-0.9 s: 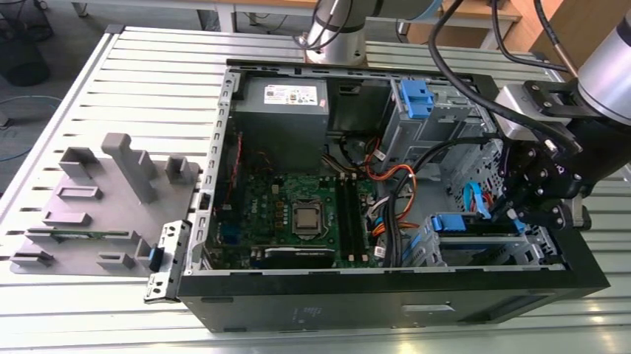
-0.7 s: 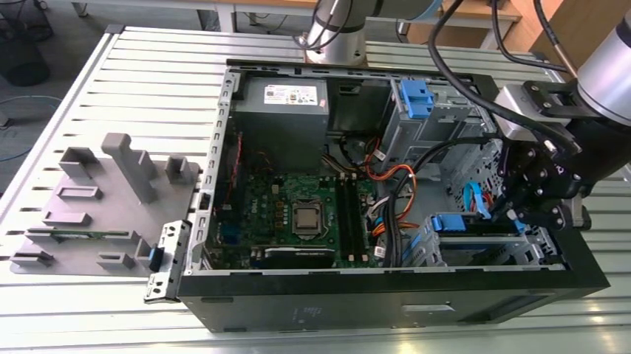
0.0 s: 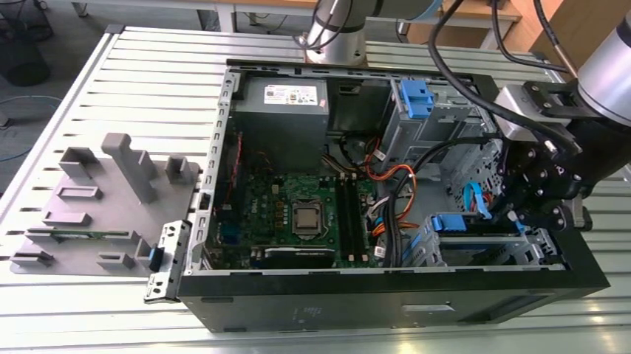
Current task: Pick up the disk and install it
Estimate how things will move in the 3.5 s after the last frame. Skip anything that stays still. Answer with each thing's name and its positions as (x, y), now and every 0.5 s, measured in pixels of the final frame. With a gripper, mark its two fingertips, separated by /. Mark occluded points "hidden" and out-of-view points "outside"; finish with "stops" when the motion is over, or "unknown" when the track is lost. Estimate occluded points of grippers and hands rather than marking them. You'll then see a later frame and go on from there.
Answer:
gripper: (501, 209)/(506, 219) (506, 205)/(510, 215) (512, 198)/(517, 208) (514, 197)/(519, 207) (512, 197)/(516, 207) (506, 197)/(511, 207) stops

